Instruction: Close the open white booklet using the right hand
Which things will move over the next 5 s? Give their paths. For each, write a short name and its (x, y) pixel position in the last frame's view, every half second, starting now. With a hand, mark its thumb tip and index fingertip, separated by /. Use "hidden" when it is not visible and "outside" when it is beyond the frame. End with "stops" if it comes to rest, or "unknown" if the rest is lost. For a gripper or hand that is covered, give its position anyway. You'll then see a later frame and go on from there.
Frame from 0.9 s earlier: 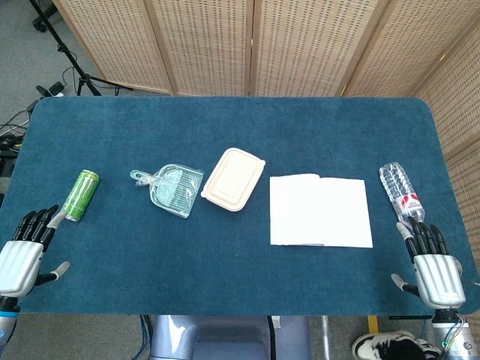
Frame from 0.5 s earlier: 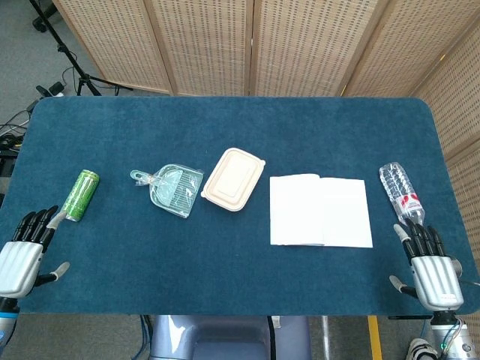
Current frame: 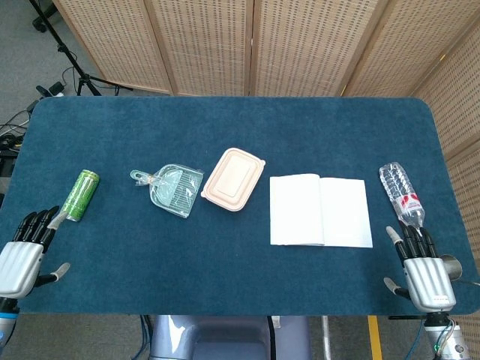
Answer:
left robot hand: (69, 264)/(66, 212) (70, 263)/(67, 211) (70, 265)/(67, 213) (71, 265)/(69, 214) (71, 265)/(70, 214) (72, 265)/(70, 214) (73, 267)/(71, 215) (74, 267)/(74, 216) stops
right robot hand: (385, 279)/(388, 227) (362, 277)/(361, 226) (327, 262)/(325, 212) (318, 256)/(319, 208) (312, 258)/(313, 210) (309, 259)/(311, 211) (303, 259)/(303, 212) (302, 256)/(302, 209) (300, 252)/(299, 206) (297, 248)/(295, 202) (297, 246)/(295, 201)

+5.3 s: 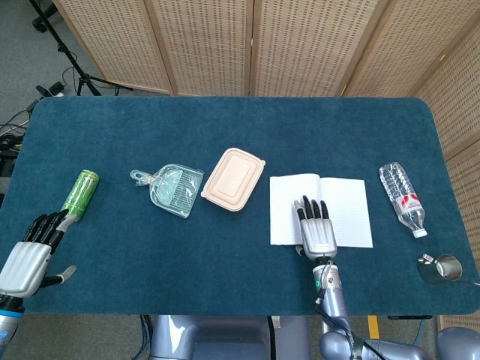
white booklet with yellow-striped cover: (320, 211) (320, 211) (321, 210) (324, 204) (327, 199) (329, 197) (335, 195) (341, 198) (344, 201) stops
right robot hand: (296, 246)/(295, 201) (296, 246)/(295, 200) (297, 245)/(299, 201) (303, 236)/(304, 198) (307, 229)/(309, 195) (309, 225)/(313, 191) (313, 220)/(323, 187) (325, 214)/(337, 181) (337, 212)/(351, 178) (353, 227)/(361, 188) (369, 253)/(372, 210)

